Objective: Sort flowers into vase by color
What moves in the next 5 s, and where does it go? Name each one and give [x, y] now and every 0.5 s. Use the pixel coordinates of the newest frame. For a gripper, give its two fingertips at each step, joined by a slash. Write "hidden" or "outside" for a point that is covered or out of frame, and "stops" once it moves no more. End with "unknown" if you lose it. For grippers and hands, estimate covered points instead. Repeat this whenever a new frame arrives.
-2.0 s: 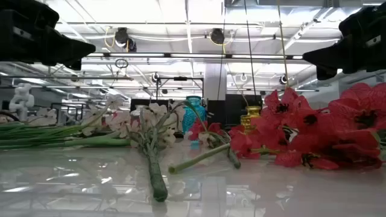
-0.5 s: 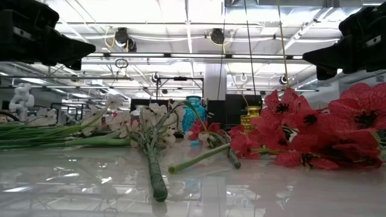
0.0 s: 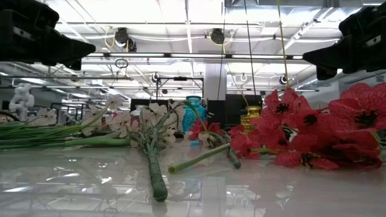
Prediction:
robot's left gripper: [93, 50]/[93, 50] [93, 50]/[93, 50] [93, 50]/[93, 50] [93, 50]/[93, 50] [93, 50]/[93, 50] [93, 50]/[93, 50] [94, 50]/[93, 50] [96, 47]/[96, 47] outside outside [120, 33]/[120, 32]
robot's right gripper: [303, 58]/[303, 58] [303, 58]/[303, 58] [303, 58]/[303, 58] [303, 58]/[303, 58] [305, 54]/[305, 54] outside outside [251, 7]/[251, 7] [252, 18]/[252, 18] [252, 19]/[252, 19] [249, 30]/[249, 30]

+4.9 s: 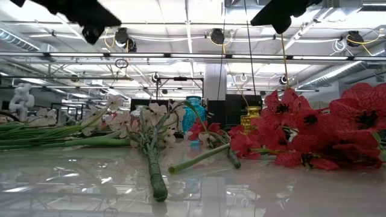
red orchid branch: [323, 129] [323, 129] [323, 129] [323, 129] [323, 129] [323, 129] [323, 129] [350, 143] [377, 148] [381, 148] [381, 148]
white blossom sprig: [292, 134] [292, 134] [292, 134] [292, 134] [292, 134] [292, 134] [292, 134] [294, 133] [287, 97] [256, 28] [202, 7]
robot's left gripper: [120, 27]/[119, 26] [123, 40]/[122, 39] [128, 35]/[127, 34] [128, 37]/[128, 37] [131, 53]/[131, 52] [130, 52]/[130, 51] [125, 49]/[125, 48] [129, 42]/[129, 42] [132, 34]/[132, 33] [135, 31]/[135, 30] [149, 14]/[149, 14]
robot's right gripper: [250, 25]/[250, 25] [236, 43]/[236, 43] [285, 63]/[285, 64] [318, 67]/[319, 68] [320, 98]/[330, 101] [288, 118]/[321, 129] [286, 134]/[318, 142] [299, 143]/[307, 144] [291, 96]/[291, 96] [257, 7]/[257, 7] outside

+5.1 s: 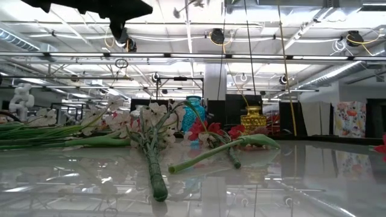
white blossom sprig: [191, 5] [210, 3] [204, 4] hidden hidden [180, 5] [160, 11] [155, 13] [153, 17] [153, 16] [156, 14]
robot's left gripper: [151, 10]/[151, 8] [170, 12]/outside [175, 7]/outside outside outside outside [161, 2]/[161, 1] [157, 21]/[157, 19] [152, 34]/[152, 33] [155, 25]/[155, 24] [159, 27]/[158, 26]
robot's right gripper: outside outside outside outside outside outside [230, 3]/[237, 6] [192, 8]/[197, 11] [177, 6]/[182, 11] outside outside

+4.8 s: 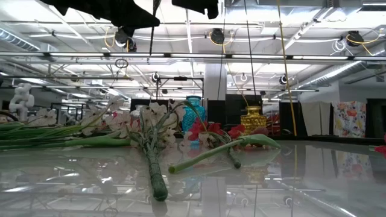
white blossom sprig: [154, 14] [157, 14] [162, 14] [166, 13] [168, 14] [167, 14] [167, 14] [167, 16] [155, 20] [144, 27] [139, 42]
robot's left gripper: [157, 23]/[157, 23] [160, 26]/[160, 25] [162, 21]/[162, 20] [162, 27]/[162, 22] outside [163, 7]/outside [164, 1]/outside outside outside [143, 27]/[143, 27] [138, 48]/[138, 48]
robot's right gripper: outside/[172, 1] outside outside outside outside outside outside [166, 4]/[166, 4] [174, 7]/[180, 17] [178, 15]/[185, 29] [178, 8]/[184, 21]

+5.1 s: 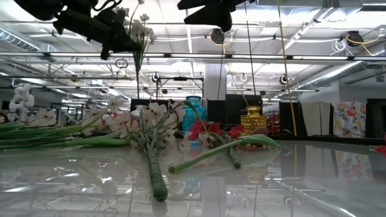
white blossom sprig: [138, 45] [141, 53] [141, 57] [142, 75] [140, 74] stops
robot's left gripper: [138, 48]/[138, 48] [140, 55]/[140, 55] [140, 62]/[141, 60] [130, 75]/[135, 71] [105, 57]/[110, 48] [85, 49]/[81, 28] [87, 75]/[87, 64] [82, 68]/[87, 52] [40, 90]/[52, 72] outside/[9, 97] outside/[13, 137]
robot's right gripper: [178, 8]/[184, 21] [178, 6]/[184, 21] [179, 8]/[185, 22] [179, 9]/[185, 24] [181, 13]/[187, 27] [182, 25]/[189, 34] [187, 34]/[194, 40] [187, 12]/[194, 28] outside/[204, 10] outside/[199, 13] outside/[199, 13]

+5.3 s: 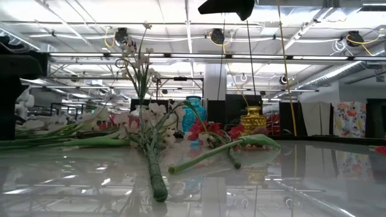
white blossom sprig: [139, 74] [139, 73] [137, 73] [137, 72] [137, 72] [137, 72] [137, 72] [137, 72] [134, 73] [131, 74] [128, 75]
white blossom bunch with long leaves: [60, 128] [79, 89] [91, 14] [67, 14] [78, 15] [96, 18] [115, 19] [140, 19] [141, 29] [143, 39] [144, 48]
robot's left gripper: outside/[13, 143] [48, 86]/[49, 84] outside outside outside outside outside outside [107, 14]/[110, 2] [101, 15]/[105, 6] [100, 17]/[103, 10]
robot's right gripper: outside/[199, 13] outside/[200, 12] [149, 2]/[161, 20] outside outside outside outside outside [159, 11]/[159, 12] [142, 35]/[142, 36] [139, 42]/[139, 42]

